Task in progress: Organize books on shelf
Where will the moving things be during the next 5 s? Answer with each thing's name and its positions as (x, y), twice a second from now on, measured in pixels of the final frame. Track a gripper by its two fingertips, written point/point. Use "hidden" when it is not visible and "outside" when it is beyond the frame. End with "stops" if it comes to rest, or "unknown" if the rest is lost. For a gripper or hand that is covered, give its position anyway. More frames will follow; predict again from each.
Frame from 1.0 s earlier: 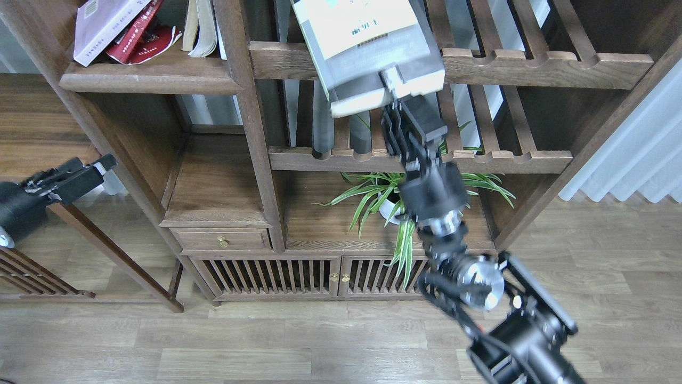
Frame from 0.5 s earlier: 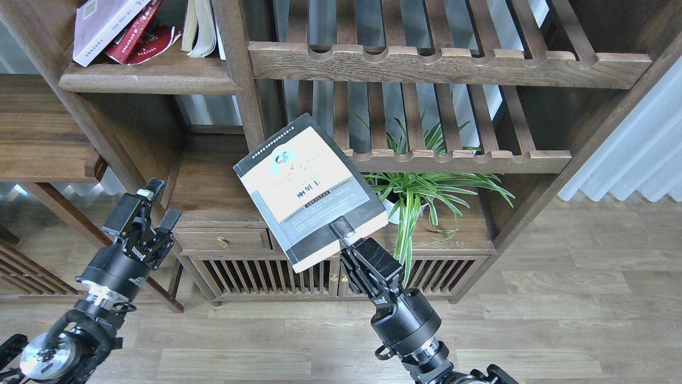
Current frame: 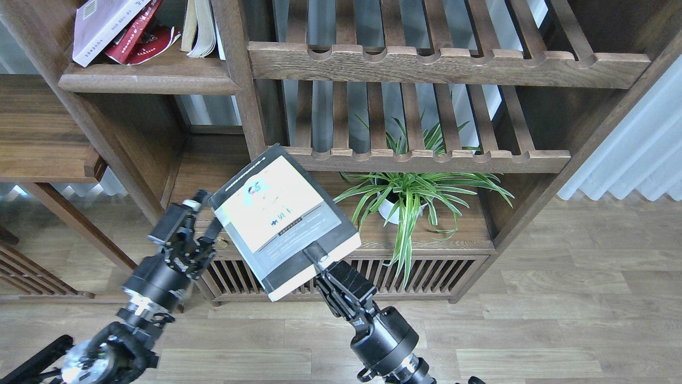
grey book with yellow-green cover panel: (285, 222) (289, 231) (152, 220) (30, 46) (22, 4) hidden hidden hidden hidden hidden hidden
robot's left gripper: (198, 196)/(238, 213) (275, 216)/(277, 217) (169, 208)/(170, 209) outside outside outside outside outside outside outside outside
robot's right gripper: (307, 243)/(305, 245) (305, 252)/(298, 258) (370, 213)/(323, 245) (384, 217)/(339, 246) (383, 220)/(338, 249) (385, 223)/(340, 252) stops

